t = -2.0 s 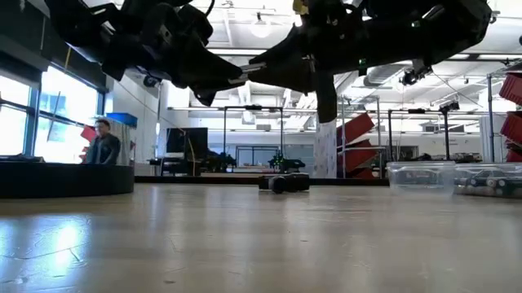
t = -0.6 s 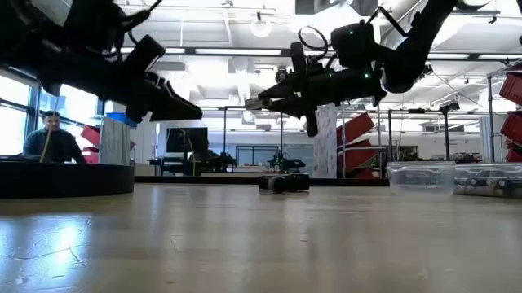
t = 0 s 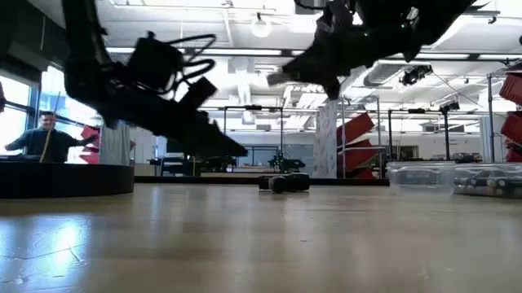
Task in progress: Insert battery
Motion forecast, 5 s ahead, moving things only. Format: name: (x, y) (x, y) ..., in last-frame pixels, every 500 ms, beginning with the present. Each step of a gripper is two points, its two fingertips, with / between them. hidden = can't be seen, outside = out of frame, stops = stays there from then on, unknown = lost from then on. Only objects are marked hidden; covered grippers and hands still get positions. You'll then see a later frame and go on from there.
cylindrical battery holder: (279, 78) (272, 76) (275, 65) (279, 54) (280, 47) (272, 52) (238, 83) (234, 122) (240, 127) (230, 106) (207, 59)
black flashlight body: (284, 182) (284, 182) (284, 182) (284, 182) (284, 182) (284, 182) (284, 182) (284, 182) (283, 182) (277, 156) (263, 90)
left gripper: (248, 151)/(246, 155) (268, 92)/(267, 96) (273, 75)/(271, 79) (278, 58)/(275, 61) (280, 47)/(278, 50) (270, 51)/(270, 54) (238, 81)/(237, 85) (236, 120)/(234, 126) (240, 125)/(239, 131) (230, 104)/(229, 109) (206, 55)/(205, 61)
right gripper: (281, 69)/(287, 79) (275, 65)/(283, 77) (274, 53)/(281, 68) (274, 41)/(279, 59) (273, 34)/(278, 54) (276, 43)/(279, 61) (286, 102)/(288, 107) (292, 166)/(296, 171) (290, 179)/(294, 186) (287, 153)/(289, 161) (281, 88)/(285, 98)

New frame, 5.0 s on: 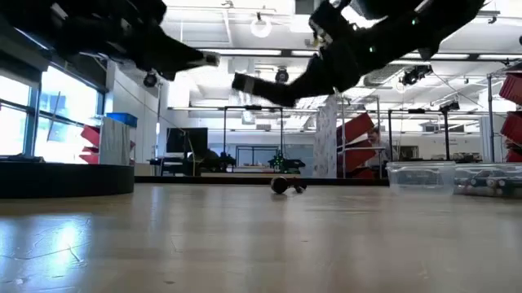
cylindrical battery holder: (207, 59) (213, 60) (219, 62) (223, 70) (226, 81) (230, 91) (235, 101) hidden hidden hidden hidden
black flashlight body: (263, 90) (261, 83) (259, 75) (259, 81) (259, 89) (258, 99) (258, 109) (238, 115) (220, 119) (211, 110) (209, 80)
left gripper: (206, 55)/(205, 61) (212, 57)/(211, 63) (219, 58)/(217, 64) (223, 67)/(221, 73) (226, 78)/(224, 84) (228, 88)/(226, 93) (231, 97)/(228, 103) (234, 92)/(232, 98) (233, 80)/(230, 84) (213, 43)/(211, 47) (193, 38)/(191, 44)
right gripper: (281, 88)/(285, 98) (279, 82)/(282, 92) (277, 77)/(280, 87) (276, 81)/(280, 90) (276, 87)/(280, 96) (275, 99)/(279, 107) (274, 111)/(278, 119) (250, 121)/(253, 130) (229, 129)/(231, 139) (220, 120)/(221, 130) (216, 92)/(216, 102)

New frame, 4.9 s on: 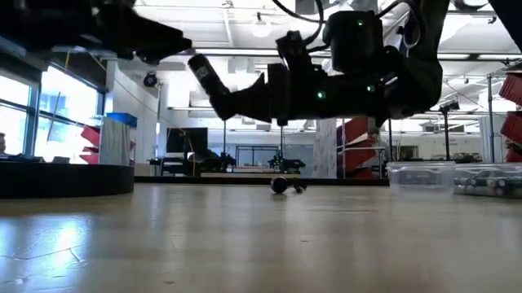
black flashlight body: (211, 86) (199, 56) (199, 44) (200, 44) (199, 43) (198, 41) (196, 38) (197, 39) (205, 39) (214, 40) (221, 44)
left gripper: (193, 41)/(192, 46) (193, 29)/(189, 36) (202, 32)/(197, 37) (216, 40)/(206, 38) (215, 39)/(205, 37) (210, 36)/(202, 35) (206, 33)/(200, 33) (209, 34)/(203, 33) (216, 30)/(210, 30) (224, 27)/(218, 29) (231, 27)/(225, 30)
right gripper: (219, 98)/(219, 107) (204, 71)/(205, 80) (201, 58)/(202, 68) (202, 57)/(203, 67) (202, 56)/(203, 66) (201, 54)/(202, 64) (200, 52)/(201, 62) (202, 53)/(203, 62) (207, 52)/(211, 60) (213, 51)/(218, 59) (218, 51)/(223, 59)

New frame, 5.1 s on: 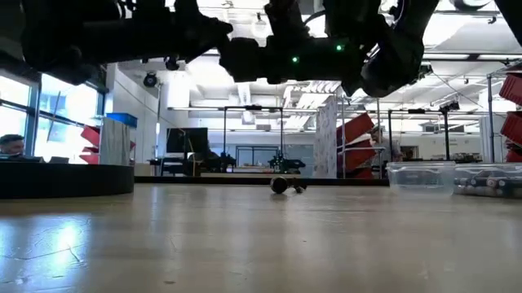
black flashlight body: (223, 45) (223, 46) (224, 42) (224, 41) (224, 41) (224, 43) (223, 55) (217, 103) (213, 132) (214, 136) (214, 137)
left gripper: (232, 28)/(226, 30) (231, 31)/(225, 33) (232, 28)/(227, 30) (234, 28)/(227, 30) (234, 29)/(228, 31) (235, 32)/(228, 34) (235, 47)/(228, 47) (231, 94)/(224, 93) (228, 126)/(222, 122) (230, 131)/(223, 127) (230, 132)/(224, 128)
right gripper: (219, 51)/(224, 59) (221, 52)/(226, 60) (223, 49)/(227, 57) (221, 48)/(226, 56) (220, 49)/(225, 56) (220, 52)/(226, 59) (217, 59)/(227, 68) (239, 95)/(245, 97) (261, 155)/(278, 157) (268, 180)/(292, 182) (271, 189)/(287, 191)

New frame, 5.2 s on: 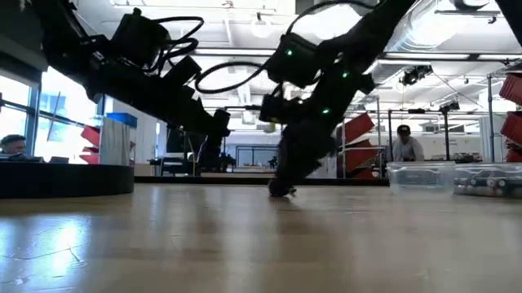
black flashlight body: (214, 138) (212, 139) (212, 139) (212, 139) (212, 139) (211, 139) (211, 138) (212, 138) (215, 136) (230, 138) (269, 156)
black flashlight cap with strap: (280, 187) (296, 189) (294, 189) (294, 189) (292, 189) (285, 188) (283, 188) (293, 188) (284, 149) (249, 79) (258, 92)
left gripper: (230, 133)/(223, 129) (228, 134)/(222, 130) (229, 134)/(222, 130) (229, 134)/(223, 130) (229, 134)/(223, 130) (229, 134)/(222, 130) (228, 133)/(222, 129) (229, 133)/(222, 129) (231, 129)/(225, 125) (246, 128)/(239, 125) (284, 146)/(276, 144)
right gripper: (272, 190)/(282, 193) (296, 145)/(304, 151) (288, 140)/(306, 154) (275, 153)/(302, 169) (280, 175)/(304, 188) (272, 181)/(296, 195) (269, 187)/(289, 197) (280, 190)/(292, 195) (273, 148)/(281, 154) (243, 73)/(248, 79) (252, 84)/(255, 92)

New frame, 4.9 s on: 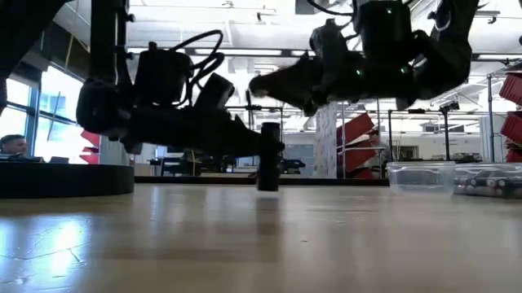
black flashlight cap with strap: (258, 90) (261, 110) (262, 117) (262, 119) (263, 126) stops
right gripper: (252, 82)/(254, 90) (254, 102)/(256, 109) (256, 109)/(258, 117) (254, 113)/(256, 119) (254, 119)/(256, 125) (263, 129)/(265, 135) (266, 124)/(269, 130) (283, 128)/(286, 134) (267, 106)/(270, 110) (255, 107)/(259, 110) (249, 118)/(257, 122)

